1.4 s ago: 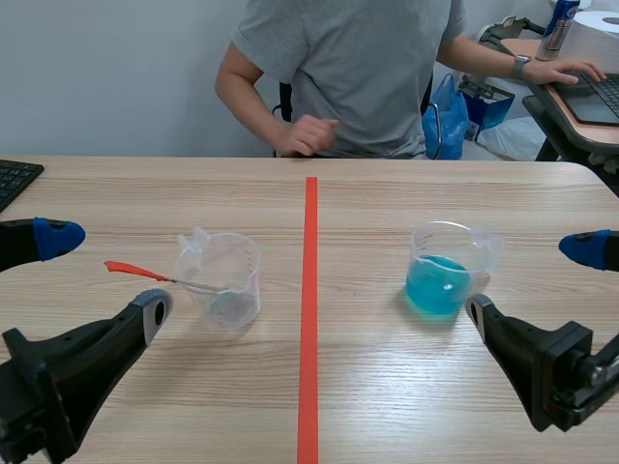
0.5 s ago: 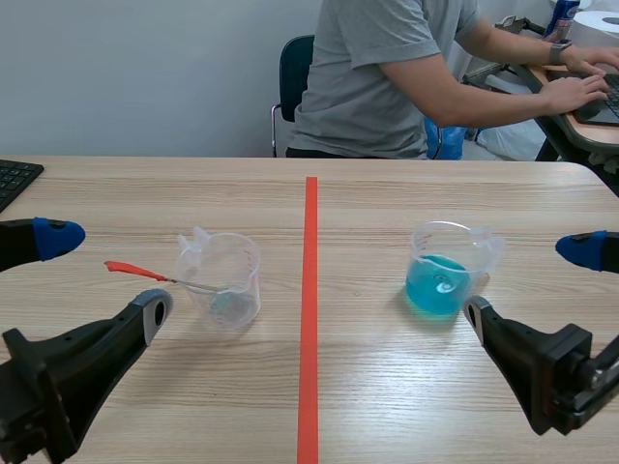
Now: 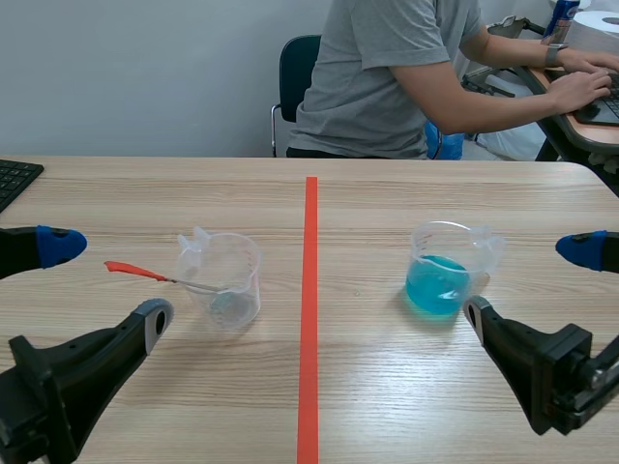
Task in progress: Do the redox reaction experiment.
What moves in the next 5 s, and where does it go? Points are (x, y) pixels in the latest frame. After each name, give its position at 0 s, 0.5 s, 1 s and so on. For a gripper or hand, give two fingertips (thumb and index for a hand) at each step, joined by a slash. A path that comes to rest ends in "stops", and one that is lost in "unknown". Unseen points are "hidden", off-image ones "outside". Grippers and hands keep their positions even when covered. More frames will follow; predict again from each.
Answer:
hand on the left: (598, 75)/(611, 77) (601, 76)/(614, 80) (604, 77)/(616, 82) (606, 79)/(617, 84) (607, 79)/(617, 85) (607, 80)/(617, 86) (607, 78)/(617, 84) (611, 78)/(617, 83) stops
hand on the right: (600, 72)/(617, 71) (595, 74)/(615, 73) (591, 76)/(612, 76) (587, 79)/(610, 78) (586, 79)/(610, 79) (586, 79)/(611, 79) (584, 78)/(613, 78) (590, 78)/(608, 76) (595, 78)/(607, 75) stops
robot's left gripper: (75, 244)/(154, 298) outside/(70, 323) outside outside outside outside outside outside outside stops
robot's right gripper: (474, 307)/(558, 252) (474, 306)/(558, 252) (473, 308)/(556, 251) (403, 308)/(480, 237) (317, 333)/(390, 241) (287, 330)/(362, 233) (232, 352)/(308, 238) (193, 338)/(267, 222) (141, 328)/(213, 221) (122, 310)/(190, 217) (138, 274)/(187, 212)

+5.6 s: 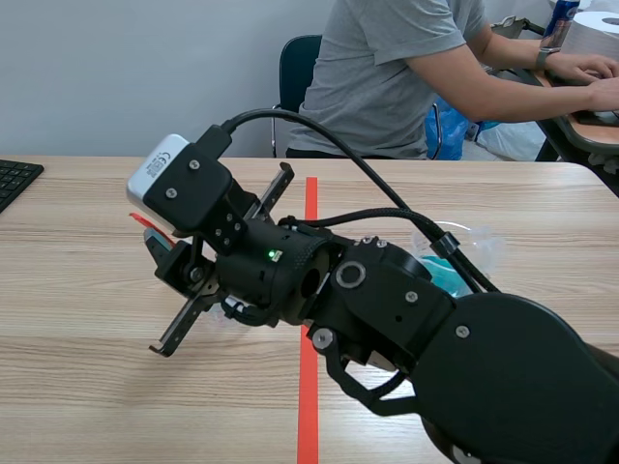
metal strip with red tab: (191, 261) (211, 244) (224, 199) (267, 159) (309, 118) (421, 118) (489, 132) (509, 139) (510, 130) (504, 125) (493, 134)
hand on the left: (614, 81)/(617, 87) (614, 86)/(617, 92) (614, 87)/(617, 93) (613, 85)/(617, 90) (611, 82)/(617, 88) (611, 81)/(617, 87) (611, 82)/(617, 88) (610, 81)/(617, 87) (609, 80)/(617, 85) (607, 80)/(617, 84) (597, 85)/(611, 89)
robot's right gripper: (154, 233)/(171, 213) (193, 202)/(195, 199) (201, 140)/(203, 137) (206, 57)/(209, 55) (306, 11)/(308, 9) (437, 11)/(439, 9) (525, 10)/(527, 7) (538, 38)/(540, 36) (548, 19)/(550, 17) (540, 11)/(542, 9) (516, 43)/(518, 41)

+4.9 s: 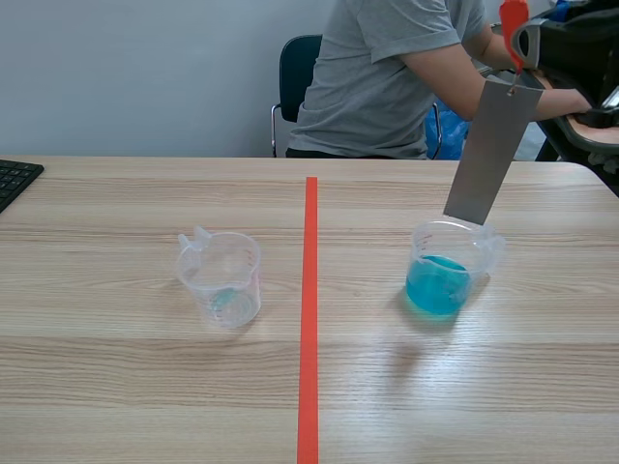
hand on the left: (598, 85)/(611, 89) (594, 84)/(608, 87) (592, 83)/(607, 86) (587, 83)/(604, 85) stops
robot's left gripper: outside outside outside outside (140, 245)/(140, 245) (253, 219)/(253, 219) (322, 228)/(322, 228) (355, 166)/(355, 166) (420, 183)/(420, 183) (446, 183)/(446, 183) (446, 189)/(446, 189)

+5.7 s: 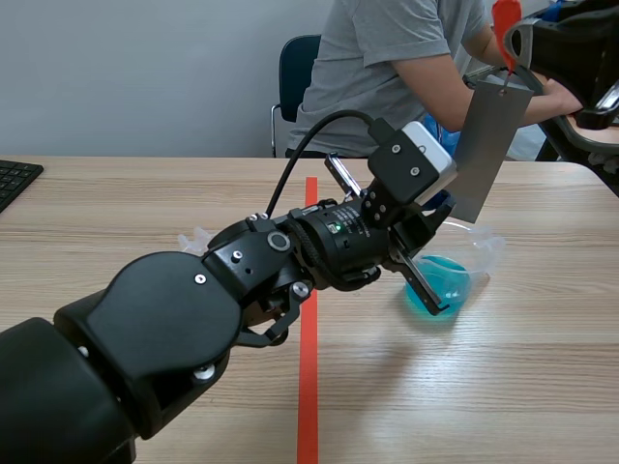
metal strip with red tab: (486, 132) (486, 132) (486, 132) (486, 132) (486, 132) (486, 132) (486, 132) (486, 132) (487, 136) (480, 161) (471, 200)
hand on the left: (584, 82)/(602, 84) (584, 82)/(602, 84) (584, 82)/(602, 84) (584, 82)/(602, 84) (584, 82)/(602, 84) (587, 87)/(604, 91) (590, 93)/(608, 99) (593, 99)/(611, 107) (593, 99)/(611, 107) (591, 97)/(610, 105) (588, 94)/(607, 101)
robot's left gripper: (443, 197)/(443, 197) (443, 197)/(443, 197) (444, 197)/(444, 197) (382, 201)/(382, 201) (303, 188)/(303, 188) (173, 238)/(173, 238) (79, 326)/(79, 326) (77, 335)/(77, 335) stops
robot's right gripper: (515, 38)/(516, 36) (515, 38)/(516, 36) (515, 38)/(516, 36) (515, 38)/(516, 36) (515, 38)/(516, 36) (515, 38)/(516, 36) (515, 38)/(516, 36) (515, 39)/(516, 37) (515, 41)/(516, 39) (494, 76)/(496, 75) (483, 139)/(484, 138)

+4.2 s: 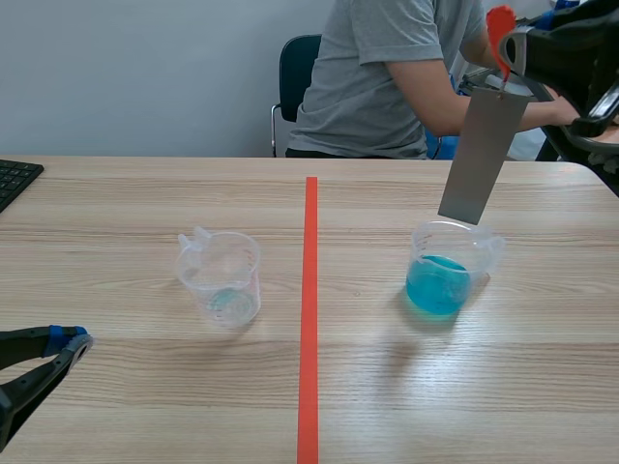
metal strip with red tab: (486, 137) (476, 177) (464, 213) (453, 232) (453, 232) (453, 232) (464, 203) (482, 158) (497, 116) (498, 101) (496, 102)
hand on the left: (593, 99)/(611, 107) (590, 96)/(609, 103) (589, 96)/(607, 103) (590, 101)/(607, 106) (590, 101)/(607, 106) (590, 101)/(607, 106) (584, 77)/(604, 77) (581, 73)/(603, 72) (578, 76)/(602, 76) (565, 76)/(602, 76) (565, 75)/(601, 75)
hand on the right: outside outside (596, 76)/(612, 73) (593, 75)/(616, 65) (588, 76)/(614, 68) (591, 61)/(616, 61) (598, 64)/(617, 64) (600, 66)/(617, 66) (602, 66)/(617, 65) (614, 64)/(617, 63) (615, 64)/(617, 63)
robot's left gripper: (77, 335)/(77, 335) (77, 335)/(77, 335) (77, 335)/(77, 335) (77, 335)/(77, 335) (77, 335)/(77, 335) (77, 335)/(77, 335) (77, 335)/(77, 335) (77, 335)/(77, 335) (77, 335)/(77, 335) (77, 335)/(77, 335) (78, 318)/(78, 318)
robot's right gripper: (505, 50)/(507, 48) (494, 93)/(496, 91) (468, 170)/(470, 169) (464, 170)/(466, 169) (464, 171)/(466, 169) (464, 171)/(466, 169) (478, 143)/(480, 142) (493, 80)/(494, 78) outside outside outside

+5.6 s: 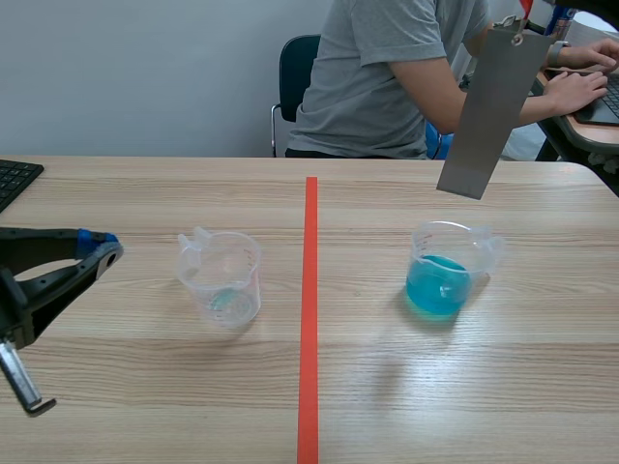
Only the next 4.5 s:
hand on the left: (566, 73)/(601, 74) (567, 73)/(598, 73) (564, 73)/(592, 75) (560, 72)/(590, 74) (560, 72)/(590, 75) (608, 77)/(617, 82) (609, 78)/(617, 83) (610, 78)/(617, 85) (613, 84)/(617, 90) (613, 85)/(617, 92)
hand on the right: (615, 64)/(617, 64) (615, 64)/(617, 64) (615, 64)/(617, 64) (615, 64)/(617, 64) (615, 64)/(617, 64) (590, 79)/(613, 77) (590, 80)/(613, 77) (590, 81)/(612, 77) (595, 85)/(617, 80) (595, 85)/(617, 80)
robot's left gripper: (110, 240)/(110, 240) (174, 215)/(174, 215) (243, 196)/(243, 196) (295, 213)/(295, 213) (318, 197)/(318, 197) (356, 175)/(356, 175) (379, 180)/(379, 180) (416, 170)/(416, 170) (423, 181)/(423, 181) (422, 182)/(422, 182)

